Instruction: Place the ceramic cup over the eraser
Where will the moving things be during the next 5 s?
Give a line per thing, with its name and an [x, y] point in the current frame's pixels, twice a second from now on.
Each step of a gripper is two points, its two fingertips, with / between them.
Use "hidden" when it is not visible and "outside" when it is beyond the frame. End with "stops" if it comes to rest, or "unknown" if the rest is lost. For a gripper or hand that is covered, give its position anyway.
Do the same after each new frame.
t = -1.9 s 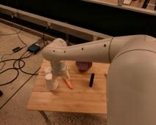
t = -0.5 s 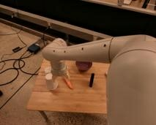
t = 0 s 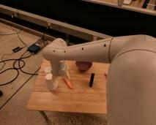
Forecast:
white cup: [51, 82] [51, 82] [51, 82] [51, 82] [51, 82] [52, 82] [52, 81] [53, 79] [59, 72] [65, 65] [72, 64]
robot's right gripper: [54, 84]/[69, 82] [54, 83]/[69, 81] [49, 83]/[64, 80] [43, 83]/[57, 79] [40, 83]/[54, 78] [44, 81]/[55, 78] [50, 80]/[52, 80] [53, 76]/[54, 76] [59, 69]/[60, 69] [64, 63]/[65, 63] [70, 60]/[71, 60]

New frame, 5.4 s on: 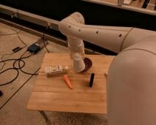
white cup: [78, 63] [85, 65] [92, 68] [92, 72] [93, 76] [93, 80] [92, 82] [91, 82] [91, 82] [89, 81] [88, 80]
robot's right gripper: [78, 60]/[79, 60] [87, 62]/[88, 62] [92, 65]/[93, 65] [93, 69]/[94, 70] [94, 74]/[95, 74] [93, 77]/[94, 77] [91, 79]/[93, 79] [86, 77]/[97, 78] [83, 78]/[100, 79] stops

